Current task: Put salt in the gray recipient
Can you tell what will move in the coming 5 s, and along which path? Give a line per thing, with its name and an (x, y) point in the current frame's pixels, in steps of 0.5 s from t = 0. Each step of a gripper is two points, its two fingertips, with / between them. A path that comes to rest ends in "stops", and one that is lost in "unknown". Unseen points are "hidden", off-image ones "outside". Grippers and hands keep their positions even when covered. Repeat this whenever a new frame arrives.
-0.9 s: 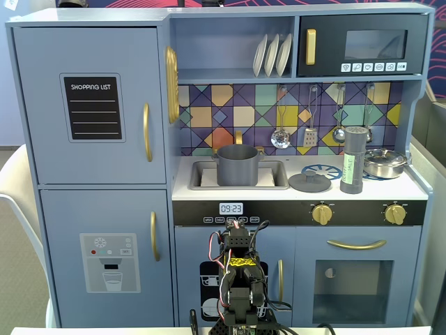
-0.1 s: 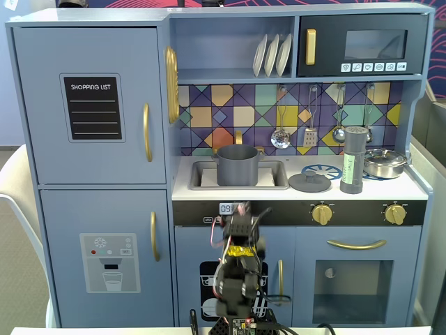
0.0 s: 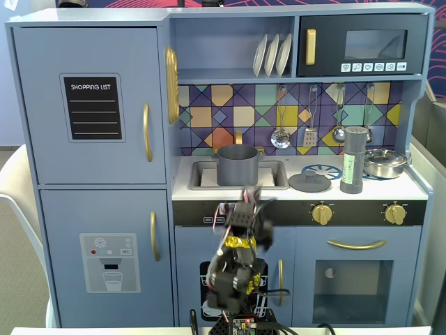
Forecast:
gray salt shaker: (353, 160) (353, 160) (353, 160) (353, 160) (354, 160) (338, 142) (247, 118) (220, 117) (223, 124) (223, 128) (224, 132)
black robot gripper: (270, 234)/(255, 232) (321, 181)/(301, 177) (350, 161)/(327, 159) (366, 156)/(342, 154) (372, 153)/(350, 151) (354, 142)/(333, 134) (251, 127)/(247, 107) (224, 126)/(230, 107) (220, 131)/(231, 115) (220, 135)/(230, 119) (220, 139)/(229, 123)

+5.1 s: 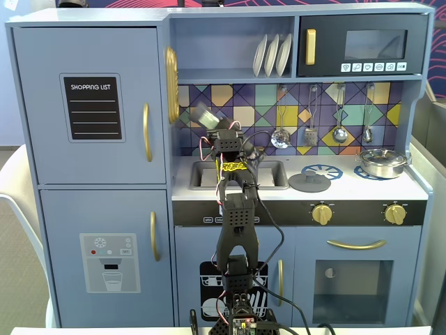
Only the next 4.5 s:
gray salt shaker: (221, 128) (272, 114) (341, 140) (348, 153) (353, 160) stops
black robot gripper: (218, 135)/(228, 118) (284, 119)/(268, 103) (356, 133)/(333, 133) (364, 146)/(342, 144) (370, 154)/(346, 151) (346, 163)/(323, 161) (287, 187)/(271, 186) (239, 211)/(230, 211) (240, 233)/(233, 233) (240, 255)/(236, 255)

